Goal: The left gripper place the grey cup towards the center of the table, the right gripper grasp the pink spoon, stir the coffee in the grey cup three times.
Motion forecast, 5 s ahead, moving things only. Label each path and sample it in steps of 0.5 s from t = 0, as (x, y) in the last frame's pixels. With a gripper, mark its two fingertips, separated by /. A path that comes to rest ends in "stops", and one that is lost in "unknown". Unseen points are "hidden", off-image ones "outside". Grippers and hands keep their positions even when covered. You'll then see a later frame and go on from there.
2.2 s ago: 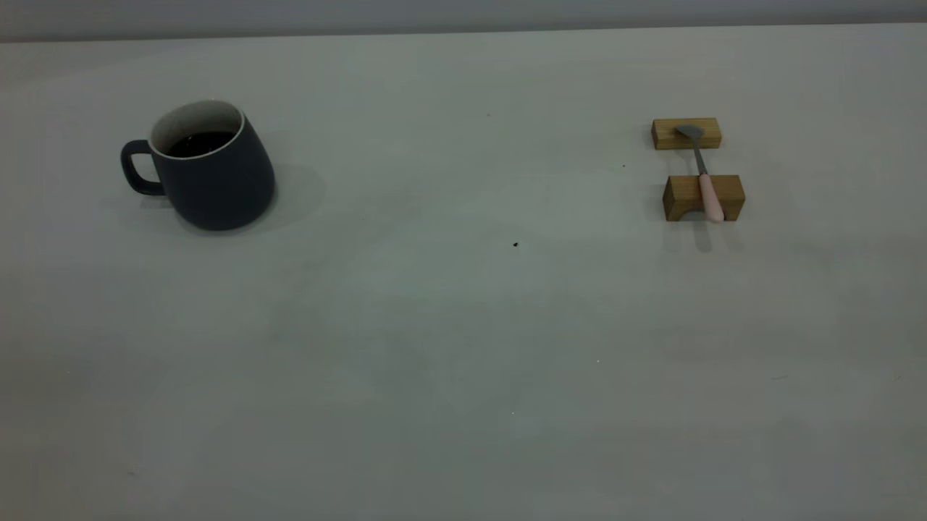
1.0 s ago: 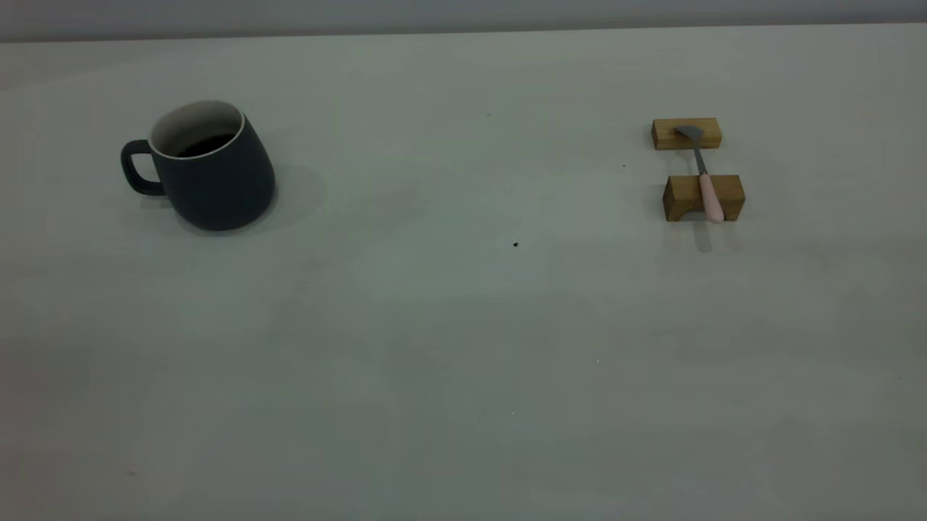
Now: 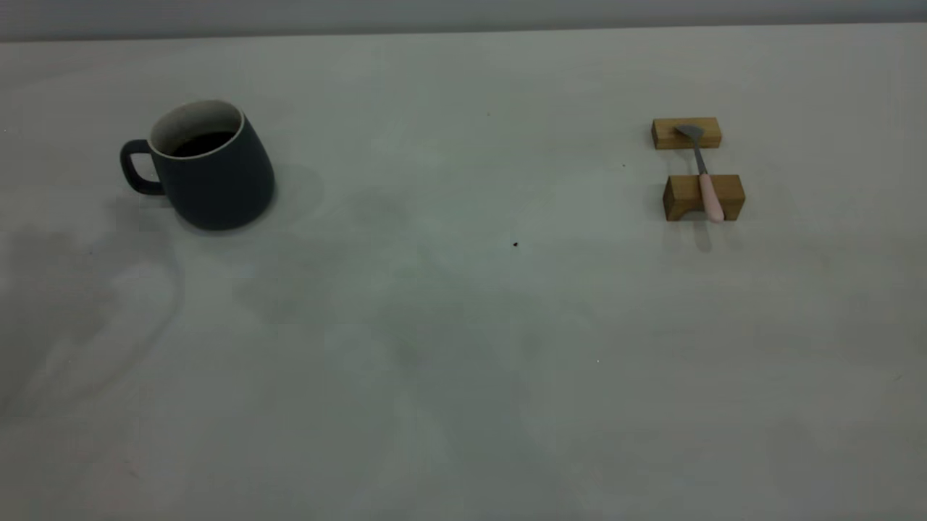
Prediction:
dark grey cup of coffee: (206, 165) (206, 165) (213, 165) (278, 171) (377, 181) (393, 183) stops
robot's left gripper: outside (56, 105)/(50, 159) (155, 132)/(140, 176) (231, 143)/(224, 163) (332, 156)/(326, 176) (314, 141)/(305, 196) outside outside outside outside outside

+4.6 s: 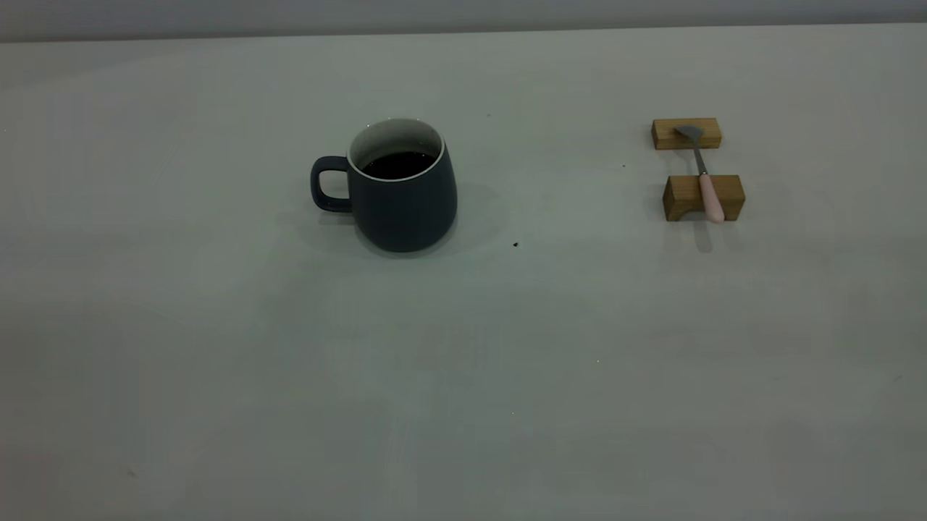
pink-handled spoon: (704, 175) (704, 175) (704, 175) (704, 175) (704, 175) (704, 175) (704, 175) (704, 175) (719, 165) (716, 45) hidden
robot's right gripper: outside outside outside outside outside (900, 102)/outside (705, 205)/(779, 193) (679, 223)/(741, 209) (705, 219)/(736, 210) (691, 78)/(707, 79) outside

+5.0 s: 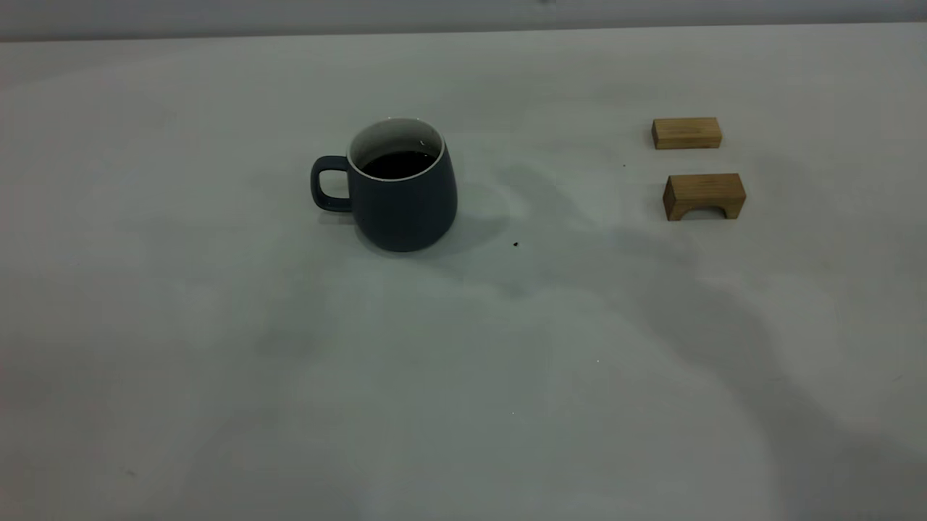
pink-handled spoon: hidden (332, 41) (370, 93) (387, 128) (402, 128) (383, 128) (384, 138) (414, 145) (402, 148) (379, 149) (365, 151)
robot's right gripper: outside outside (336, 27)/(332, 39) (341, 69)/(338, 80) (338, 66)/(335, 77) (359, 78)/(357, 88) (397, 85)/(397, 95) (376, 80)/(374, 90) (381, 116)/(387, 147) outside/(511, 46) outside

